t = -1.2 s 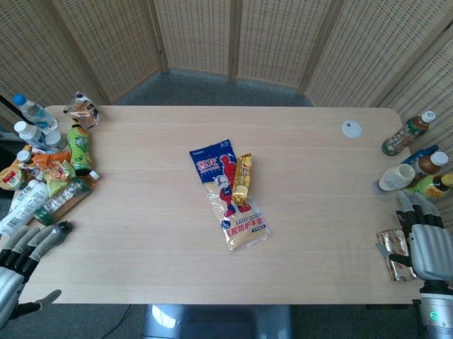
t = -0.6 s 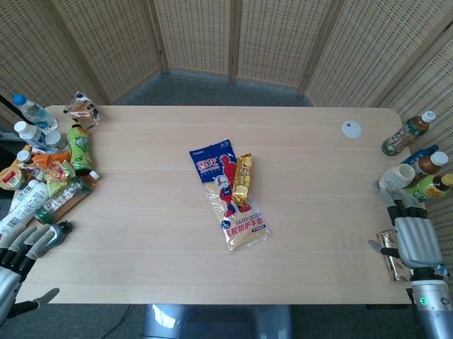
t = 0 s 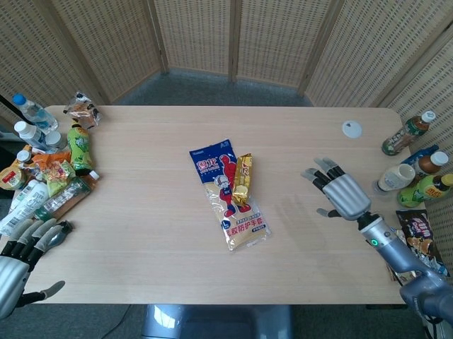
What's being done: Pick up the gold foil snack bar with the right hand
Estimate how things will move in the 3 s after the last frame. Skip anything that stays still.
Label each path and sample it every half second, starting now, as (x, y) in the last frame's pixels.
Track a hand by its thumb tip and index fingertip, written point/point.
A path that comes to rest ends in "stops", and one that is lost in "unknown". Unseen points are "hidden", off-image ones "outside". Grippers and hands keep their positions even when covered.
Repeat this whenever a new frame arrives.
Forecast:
gold foil snack bar: (242, 179) (242, 179) (242, 179) (242, 179) (245, 181) (251, 182) (251, 170)
left robot hand: (64, 282)/(62, 226) (60, 276)/(57, 221) (59, 272)/(55, 217) (59, 270)/(54, 216) (58, 269)/(54, 215) (59, 270)/(54, 216) (61, 272)/(57, 219)
right robot hand: (317, 210)/(302, 174) (284, 208)/(259, 177) (261, 206)/(229, 180) (256, 201)/(225, 180) (256, 201)/(231, 185) (259, 199)/(240, 187) (259, 187)/(242, 173)

